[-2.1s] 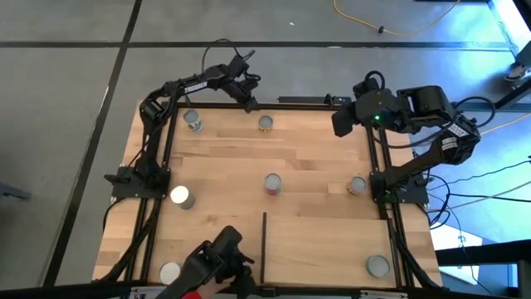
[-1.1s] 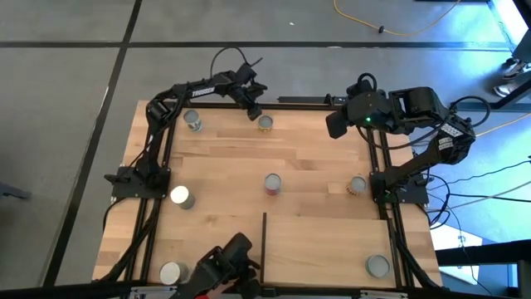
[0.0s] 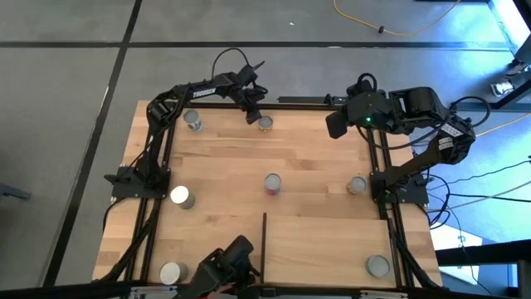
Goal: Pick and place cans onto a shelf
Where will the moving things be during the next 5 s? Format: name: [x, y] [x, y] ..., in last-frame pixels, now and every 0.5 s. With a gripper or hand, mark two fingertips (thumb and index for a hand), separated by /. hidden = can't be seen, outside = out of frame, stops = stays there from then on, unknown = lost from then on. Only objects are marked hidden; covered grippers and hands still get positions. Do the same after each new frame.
human hand: [231, 290]/[236, 282] [227, 281]/[236, 273] [222, 267]/[232, 261] [220, 267]/[230, 261] [210, 274]/[221, 266] [218, 281]/[227, 273] [229, 287]/[235, 279] [232, 289]/[237, 282] stops
robot's left gripper: [261, 115]/[262, 117] [259, 122]/[258, 125] [259, 123]/[258, 126] [258, 125]/[256, 128] [260, 111]/[258, 114] [260, 105]/[261, 107] [258, 111]/[259, 112] [259, 113]/[260, 115] stops

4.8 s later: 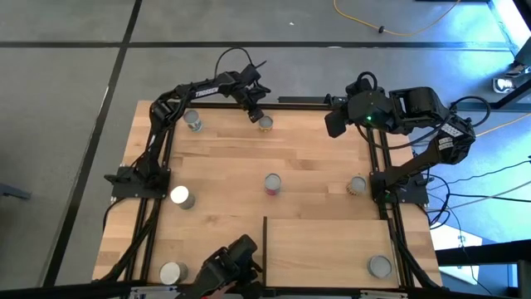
robot's left gripper: [261, 113]/[262, 115] [261, 114]/[262, 116] [262, 116]/[262, 116] [261, 115]/[262, 116] [262, 115]/[262, 117] [257, 114]/[257, 115] [248, 110]/[248, 110] [235, 111]/[235, 111] [215, 113]/[215, 113] [206, 123]/[206, 123] [202, 121]/[202, 121]
robot's right gripper: [335, 105]/[336, 105] [335, 105]/[336, 105] [335, 105]/[336, 105] [335, 105]/[336, 105] [335, 105]/[336, 105] [335, 105]/[336, 105] [335, 107]/[335, 107] [288, 113]/[288, 113] [264, 123]/[264, 123] [262, 124]/[263, 124] [269, 124]/[269, 124]

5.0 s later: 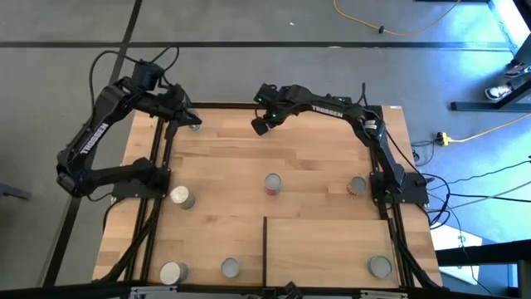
pink-labelled can: [272, 184] [272, 184] [272, 184] [272, 184] [272, 184] [272, 184] [272, 184] [272, 184] [272, 184] hidden [275, 171]
robot's right gripper: [269, 124]/[269, 124] [267, 125]/[268, 125] [260, 126]/[260, 126] [255, 140]/[255, 140] [258, 155]/[259, 153] [273, 173]/[273, 169] [271, 173]/[272, 169] [274, 177]/[275, 172] [273, 176]/[273, 175] [275, 173]/[275, 173] [277, 166]/[277, 165]

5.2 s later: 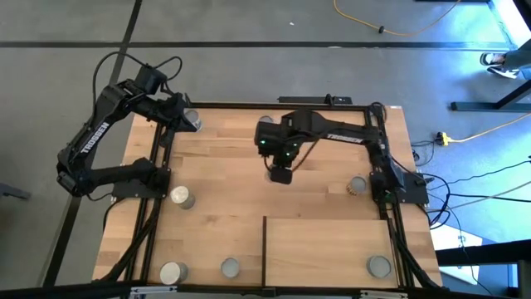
pink-labelled can: [275, 171] [280, 168] [301, 176] [329, 200] [345, 209] [357, 223] [363, 241] [347, 258] [326, 251] [325, 236] [352, 232]
robot's right gripper: [279, 166]/[279, 165] [290, 163]/[290, 163] [310, 169]/[310, 169] [343, 195]/[344, 195] [355, 201]/[355, 200] [377, 215]/[377, 215] [373, 233]/[374, 233] [356, 251]/[356, 251] [333, 241]/[333, 241] [336, 226]/[336, 226] [365, 223]/[365, 222]

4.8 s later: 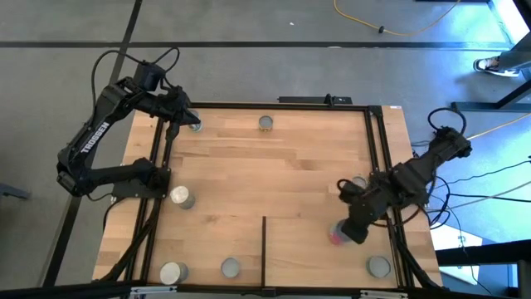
pink-labelled can: [341, 233] [369, 232] [373, 231] stops
robot's right gripper: [351, 224]/[351, 223] [377, 223]/[377, 223] [382, 224]/[382, 224] [385, 226]/[386, 225] [387, 227]/[389, 225] [390, 231]/[393, 228] [386, 229]/[389, 226] [359, 223]/[361, 221] [349, 227]/[350, 227] [363, 232]/[363, 232] [357, 223]/[357, 222]

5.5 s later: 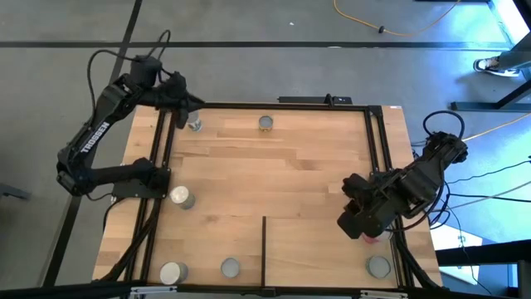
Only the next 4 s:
human hand: outside outside outside outside outside outside [216, 287]/[227, 279] [219, 279]/[231, 270] [222, 274]/[233, 266]
robot's left gripper: [205, 102]/[206, 105] [236, 100]/[236, 103] [260, 113]/[260, 117] [260, 125]/[260, 129] [259, 124]/[259, 128] [248, 134]/[247, 137] [260, 123]/[259, 126] stops
robot's right gripper: [345, 208]/[345, 208] [342, 172]/[342, 172] [349, 147]/[349, 147] [352, 142]/[352, 142] stops

